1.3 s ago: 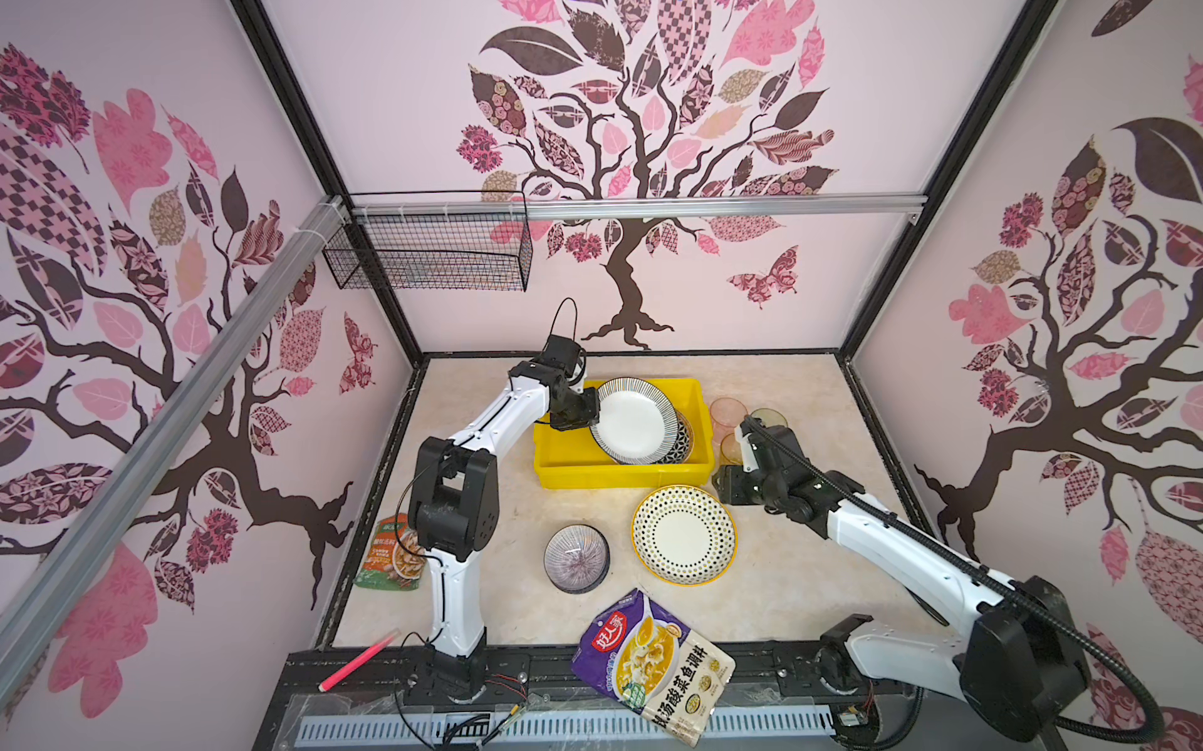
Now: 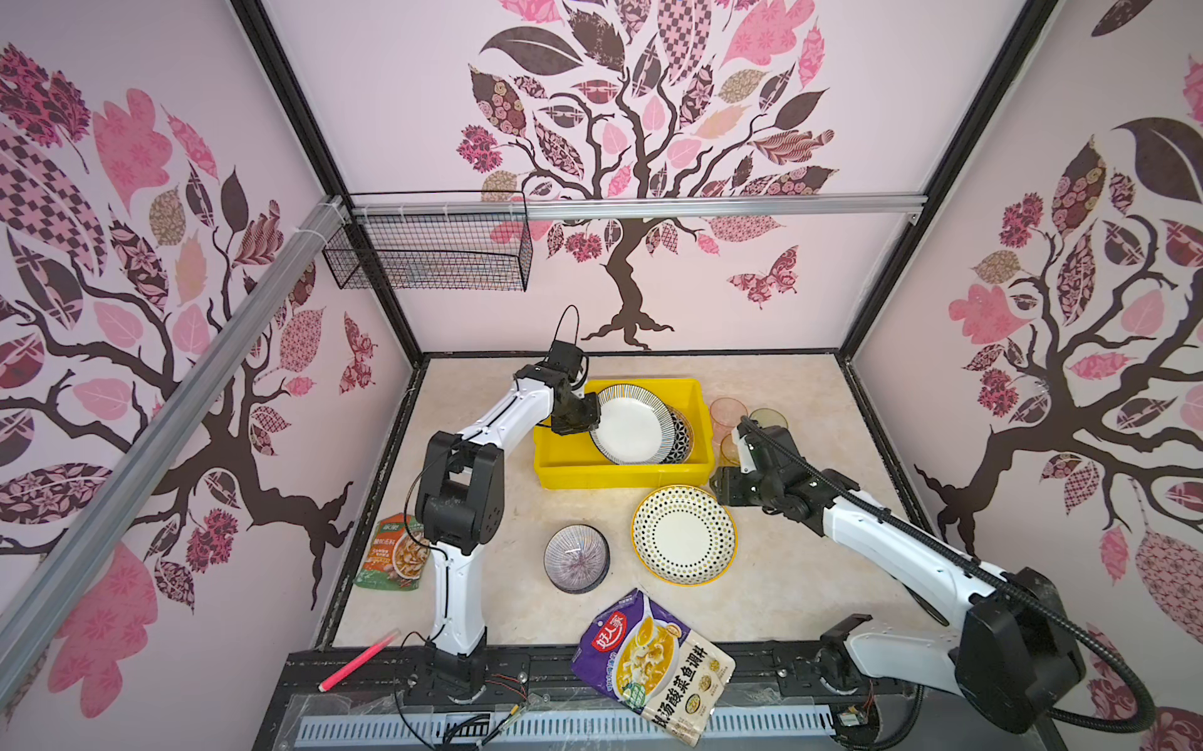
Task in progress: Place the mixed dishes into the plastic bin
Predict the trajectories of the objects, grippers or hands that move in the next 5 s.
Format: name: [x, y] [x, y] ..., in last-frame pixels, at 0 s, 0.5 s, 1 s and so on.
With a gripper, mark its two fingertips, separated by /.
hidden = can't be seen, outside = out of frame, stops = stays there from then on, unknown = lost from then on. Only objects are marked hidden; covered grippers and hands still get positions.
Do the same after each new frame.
robot's right gripper: [710, 483]/[737, 483] [709, 482]/[736, 483] [708, 484]/[735, 484] [707, 486]/[735, 486] [706, 486]/[734, 487] [706, 487]/[735, 487] [706, 490]/[734, 490] [707, 492]/[736, 493] [711, 493]/[740, 495] [717, 502]/[746, 506] [723, 507]/[752, 512]

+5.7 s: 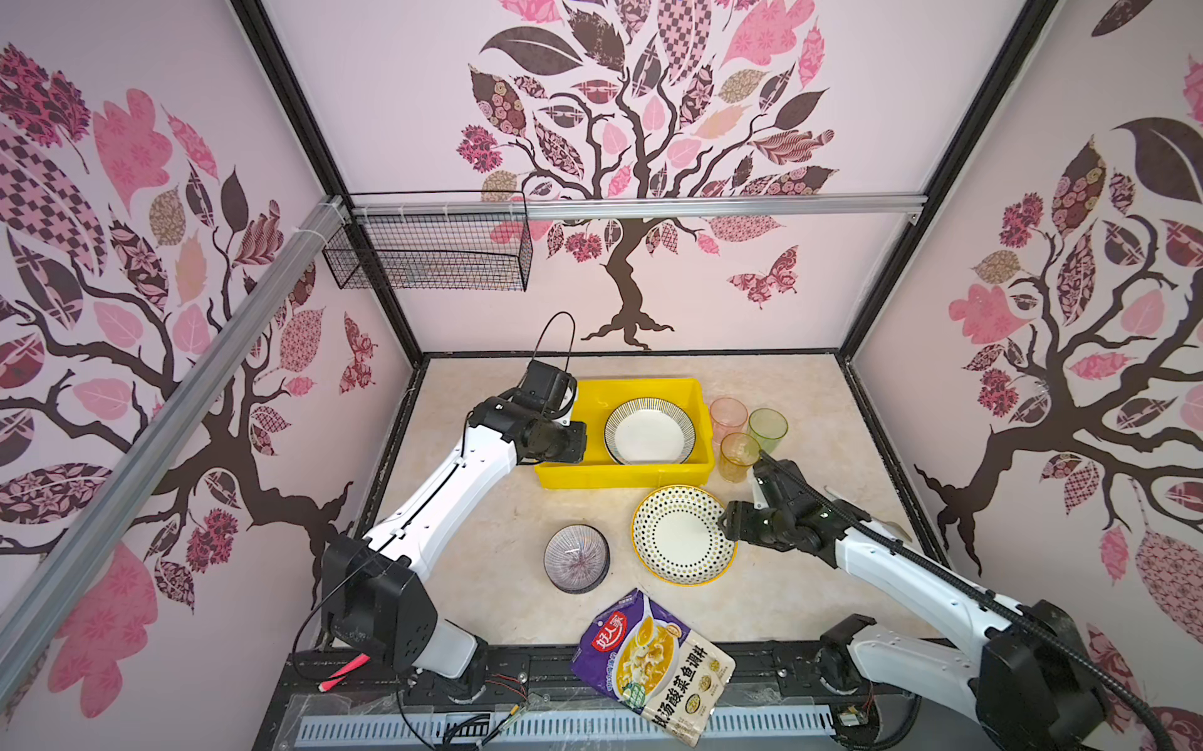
robot's right gripper: [719, 523]/[747, 530] [718, 532]/[746, 539] [716, 530]/[741, 537] [717, 534]/[734, 538] [719, 537]/[730, 540] [720, 537]/[723, 538] [719, 533]/[722, 534] [728, 532]/[731, 533] [731, 531]/[734, 532] [734, 523]/[736, 524] [727, 504]/[729, 504]

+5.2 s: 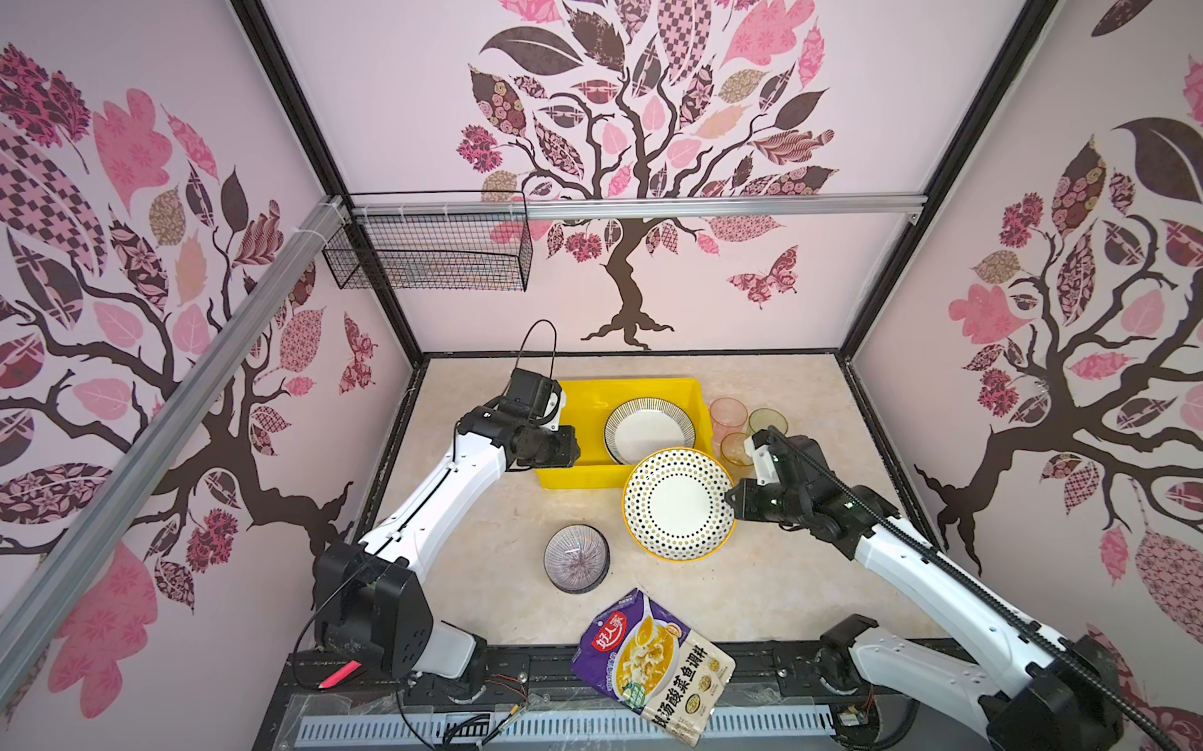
dotted plate with yellow rim: [679, 503] [668, 478] [659, 451] [656, 434] [653, 421] [649, 413] [644, 409] [641, 413] stops
robot's right gripper: [725, 496]/[728, 497] [714, 480]/[716, 480] [705, 451]/[707, 452] [704, 432]/[706, 433] [697, 422]/[699, 423] [691, 416]/[694, 417] [685, 409]/[687, 410] [681, 415]/[684, 416] stops

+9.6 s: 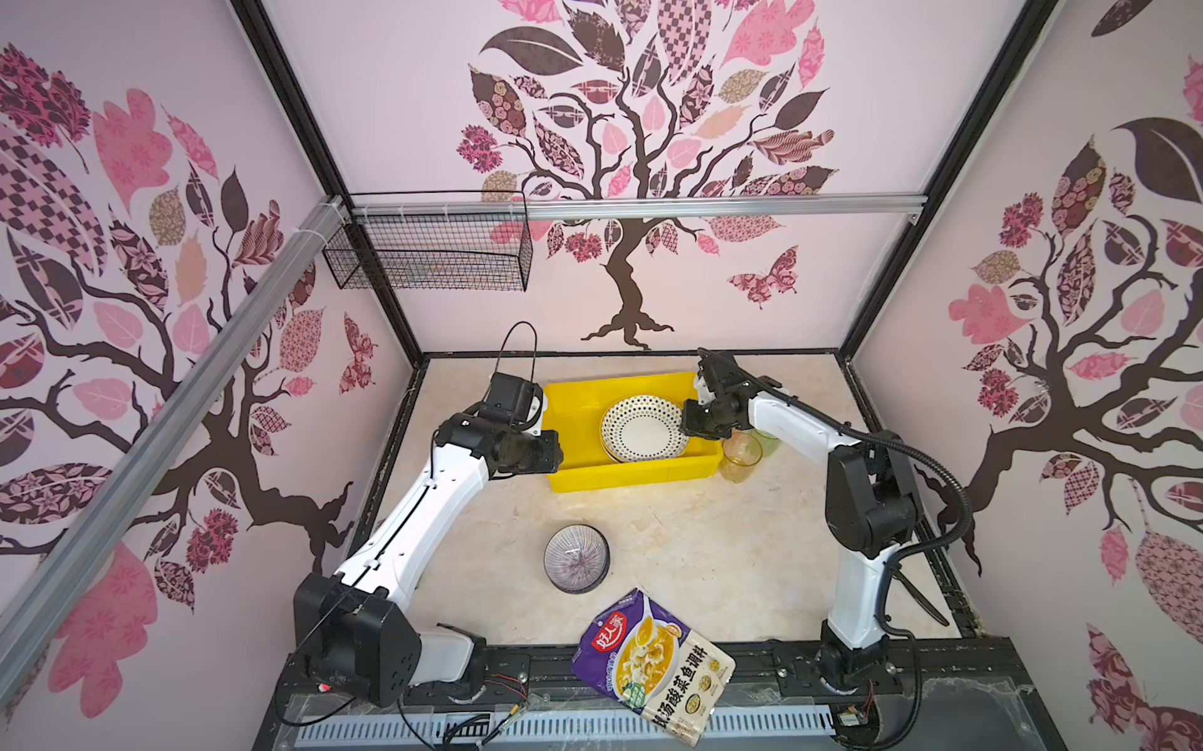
purple patterned bowl: [577, 556] [577, 556] [577, 556] [577, 556] [577, 556] [577, 556] [579, 554] [577, 554] [578, 542] [583, 507] [578, 485]
robot's left gripper: [544, 459]/[562, 457] [540, 496]/[558, 495] [538, 524]/[557, 523] [540, 546]/[558, 543] [546, 554]/[564, 551] [547, 557]/[559, 555] [548, 560]/[552, 559] [546, 556]/[549, 556] [549, 541]/[551, 541] [555, 504]/[556, 504] [547, 483]/[549, 483]
robot's right gripper: [679, 429]/[690, 431] [676, 424]/[690, 425] [673, 439]/[686, 439] [667, 449]/[679, 450] [665, 447]/[677, 449] [665, 449]/[676, 451] [664, 450]/[675, 452] [663, 452]/[673, 455] stops

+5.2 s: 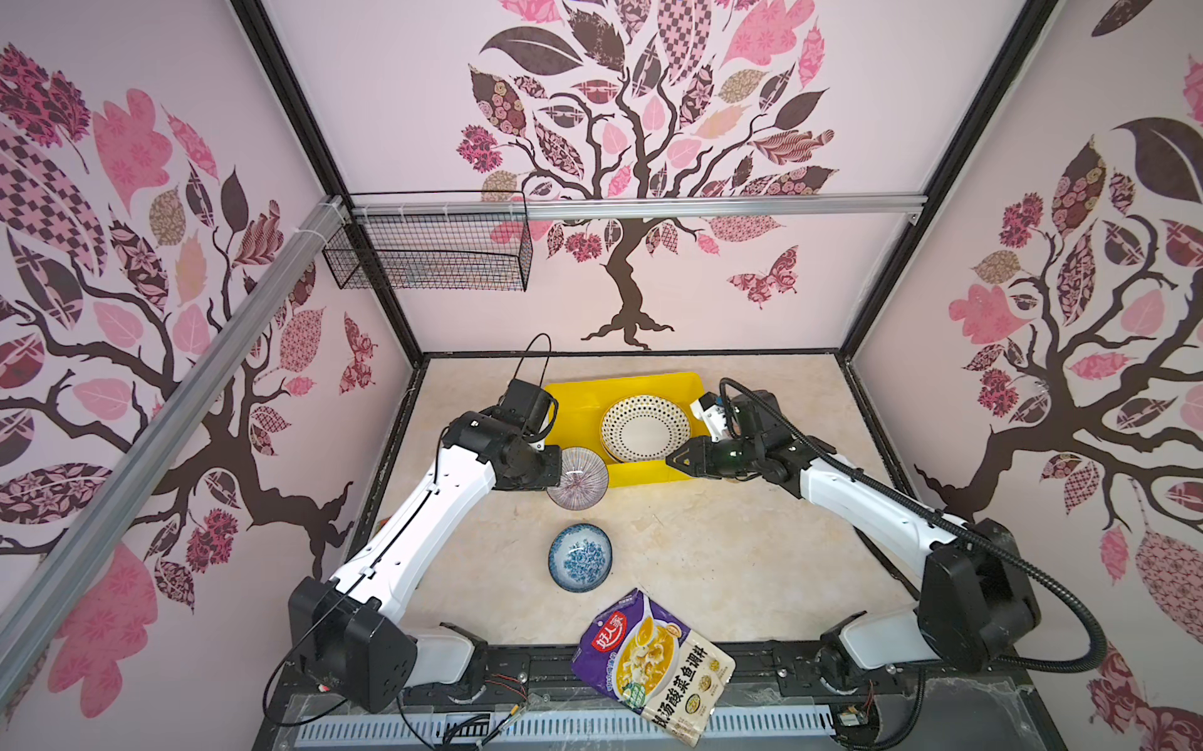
purple patterned bowl: [575, 479] [592, 455] [605, 439] [614, 425] [622, 420] [631, 417] [640, 417] stops
robot's left gripper: [546, 478]/[548, 478] [564, 454]/[565, 454] [577, 438]/[578, 438] [586, 422]/[587, 422] [594, 416]/[595, 416] [602, 411]/[604, 411] [613, 413]/[614, 413] [618, 415]/[619, 415] stops

